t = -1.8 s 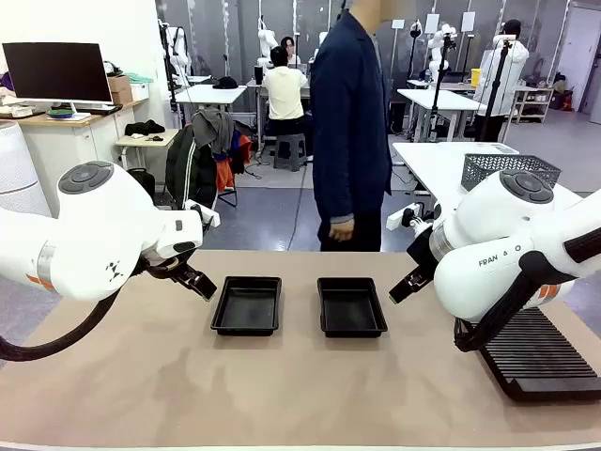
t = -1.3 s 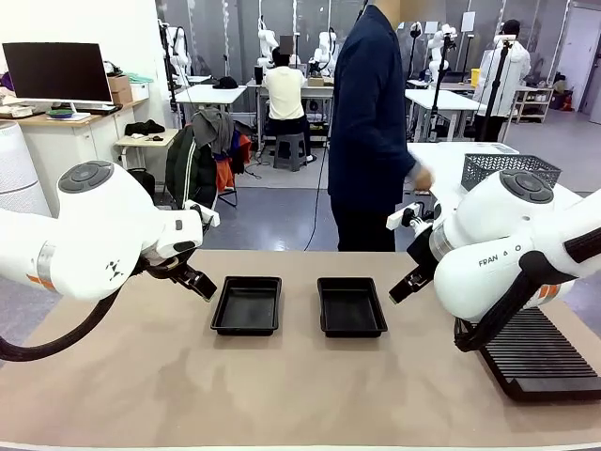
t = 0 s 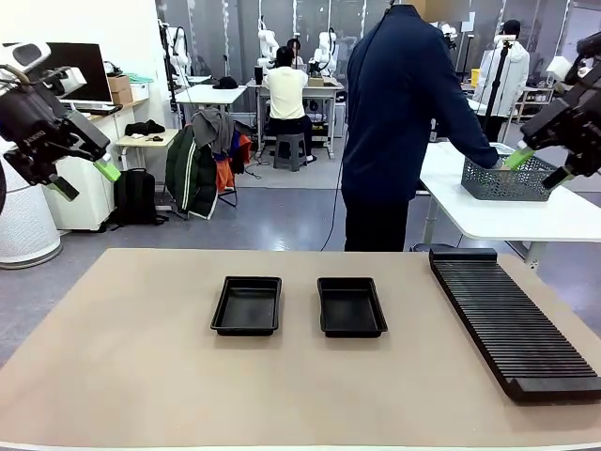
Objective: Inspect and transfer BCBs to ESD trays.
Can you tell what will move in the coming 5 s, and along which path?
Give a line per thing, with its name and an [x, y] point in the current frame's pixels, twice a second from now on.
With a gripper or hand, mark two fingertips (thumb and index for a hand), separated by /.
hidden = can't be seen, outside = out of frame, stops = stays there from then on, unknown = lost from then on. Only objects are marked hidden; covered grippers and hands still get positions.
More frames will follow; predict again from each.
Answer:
green circuit board: hidden hidden [507, 153] [485, 123] [477, 122] [478, 121] [478, 121] [473, 123] stops
hand on the left: [508, 170]/[514, 177] [514, 166]/[521, 170] [514, 150]/[522, 150] [491, 121]/[496, 125] [476, 124]/[480, 129] [456, 140]/[456, 147] [459, 134]/[459, 141] [467, 123]/[467, 130] [473, 122]/[475, 128] [477, 123]/[481, 126] [478, 122]/[482, 127]
hand on the right: outside outside outside outside [470, 119]/[485, 113] [465, 123]/[487, 110] [465, 123]/[487, 112] [463, 121]/[478, 116] [462, 121]/[471, 121] stops
robot's left gripper: [117, 182]/[79, 198] [103, 165]/[65, 184] [106, 165]/[68, 185] [107, 168]/[69, 188] [95, 163]/[52, 186] [92, 156]/[46, 175] [95, 154]/[47, 170] [94, 148]/[46, 163] stops
robot's right gripper: [542, 186]/[507, 166] [582, 163]/[546, 139] [597, 124]/[564, 98] stops

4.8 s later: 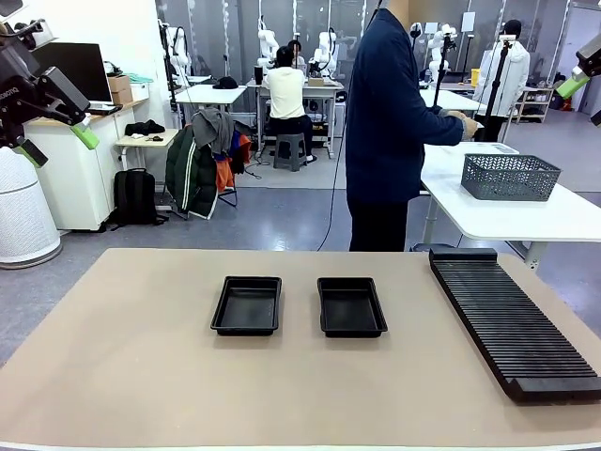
green circuit board: [472, 127] [476, 125] [481, 121] [485, 115] [489, 112] [488, 116] [487, 118] [487, 113] [485, 116] [481, 142] [477, 167]
hand on the left: [477, 123]/[482, 127] [479, 121]/[483, 127] [483, 116]/[486, 125] [486, 111]/[488, 123] [489, 109]/[490, 122] [489, 116]/[487, 126] [488, 121]/[485, 129] [488, 115]/[487, 123] [465, 121]/[465, 130] [408, 160]/[406, 169] [351, 200]/[348, 209]

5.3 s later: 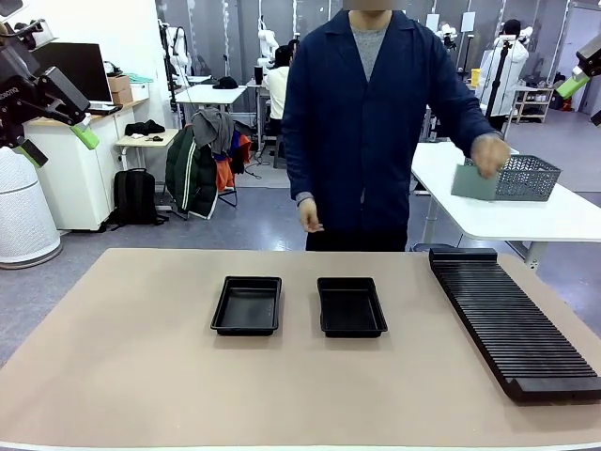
green circuit board: [475, 182] [489, 255] [497, 289] [498, 294] stops
hand on the left: [316, 224]/[313, 232] [313, 224]/[309, 232] [312, 224]/[309, 232] [311, 224]/[308, 232] [304, 231]/[300, 238] [294, 243]/[289, 249] [326, 245]/[320, 252] [380, 215]/[376, 224] [446, 163]/[444, 172] [502, 167]/[505, 173] [510, 169]/[515, 175]
hand on the right: [483, 171]/[490, 176] [497, 243]/[502, 248] [504, 279]/[509, 284] [507, 268]/[519, 278] [475, 241]/[487, 252] [420, 214]/[422, 223] [405, 197]/[405, 205] outside outside outside outside
robot's right gripper: [595, 121]/[563, 95] [595, 121]/[563, 95] [595, 121]/[563, 95] [595, 121]/[563, 95] [595, 121]/[563, 95] [594, 122]/[562, 96] [576, 162]/[551, 156] [550, 199]/[546, 215] [528, 225]/[535, 249] [514, 249]/[526, 277] [505, 265]/[518, 294]

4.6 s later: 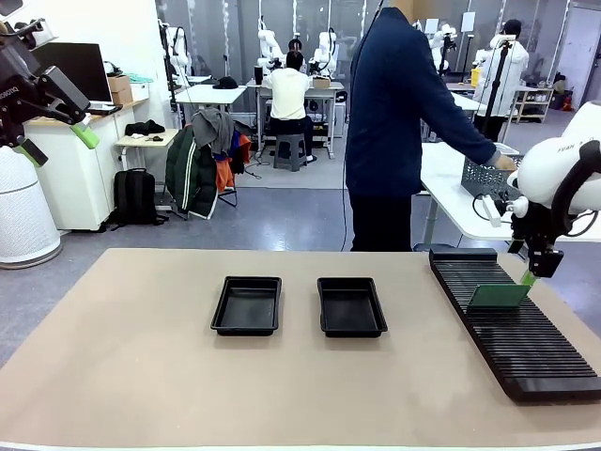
green circuit board: [499, 295] [499, 295] [499, 295] [499, 295] [499, 295] [499, 295] [499, 295] [499, 295] [499, 293] [507, 272] [532, 225]
green circuit board: hidden hidden [517, 162] [491, 132] [483, 124] [484, 124] [485, 126] [481, 134] stops
hand on the left: [513, 168]/[517, 174] [509, 170]/[515, 175] [519, 160]/[528, 160] [495, 128]/[501, 133] [489, 118]/[494, 126] [473, 129]/[473, 137] [462, 137]/[459, 145] [468, 135]/[468, 141] [477, 132]/[479, 138] [483, 130]/[486, 136] [483, 132]/[485, 139]
hand on the right: outside outside outside [470, 112]/[485, 107] [470, 117]/[489, 110] [470, 124]/[494, 112] [470, 128]/[495, 114] [470, 132]/[486, 128] [469, 130]/[480, 130] stops
robot's right gripper: [513, 253]/[525, 281] [504, 267]/[518, 297] [501, 273]/[514, 303] [500, 278]/[512, 304] [503, 282]/[512, 302] [504, 287]/[509, 299] [506, 291]/[508, 294] [507, 291]/[507, 291] [506, 291]/[507, 292] [511, 271]/[511, 272] [542, 218]/[542, 219]

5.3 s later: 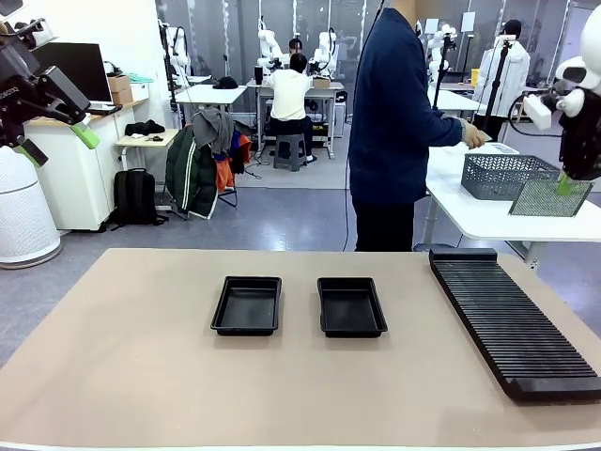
green circuit board: [550, 198] [557, 189] [557, 189] [549, 192] [472, 217] [375, 235] [309, 249] [252, 261] [238, 276] [240, 284] [243, 292]
green circuit board: [480, 135] [484, 119] [485, 117] [485, 117] [461, 127] hidden hidden [482, 173] [500, 233] [490, 259] [486, 270]
hand on the left: [482, 135]/[483, 143] [487, 118]/[485, 129] [486, 120]/[483, 128] [485, 121]/[481, 129] [462, 124]/[462, 137] [416, 154]/[415, 166] [364, 187]/[362, 197] [313, 219]/[309, 227] outside outside outside
hand on the right: [466, 127]/[474, 129] [461, 125]/[469, 124] [458, 126]/[468, 125] [457, 125]/[467, 124] [448, 117]/[458, 117] outside outside [486, 162]/[494, 166] [502, 219]/[508, 225] [492, 247]/[497, 253] [493, 246]/[502, 250]
robot's right gripper: [561, 189]/[562, 190] [569, 178]/[569, 179] [568, 180]/[568, 180] [563, 182]/[563, 183] [490, 210]/[490, 210] [380, 232]/[379, 232] [301, 247]/[301, 247] [258, 259]/[258, 258] [243, 274]/[243, 273] [244, 285]/[244, 284] [249, 289]/[249, 288]

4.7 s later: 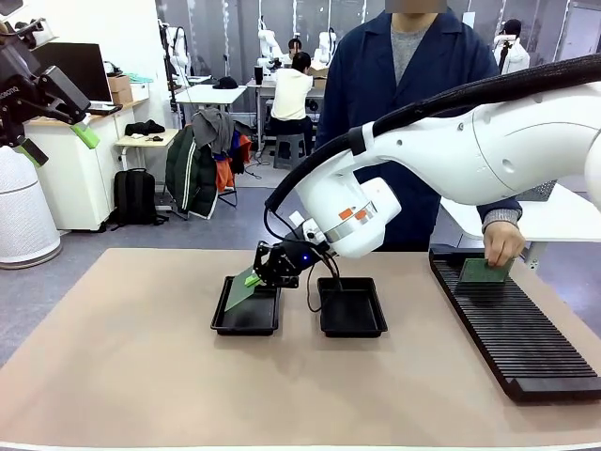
green circuit board: [241, 288] [243, 294] [244, 298] [244, 300] [243, 303] [245, 306] stops
hand on the left: outside outside outside outside outside [393, 226]/[387, 235] outside [505, 170]/[512, 177] [507, 169]/[513, 175] outside outside
hand on the right: [488, 258]/[492, 264] [496, 238]/[509, 241] [474, 225]/[485, 228] [432, 216]/[435, 222] outside outside outside outside outside outside outside
robot's right gripper: [247, 285]/[246, 284] [250, 291]/[249, 291] [248, 294]/[248, 294] [248, 295]/[247, 294] [245, 300]/[243, 298] [253, 302]/[244, 295] [272, 297]/[249, 287] [297, 282]/[258, 274] [305, 269]/[264, 264] stops

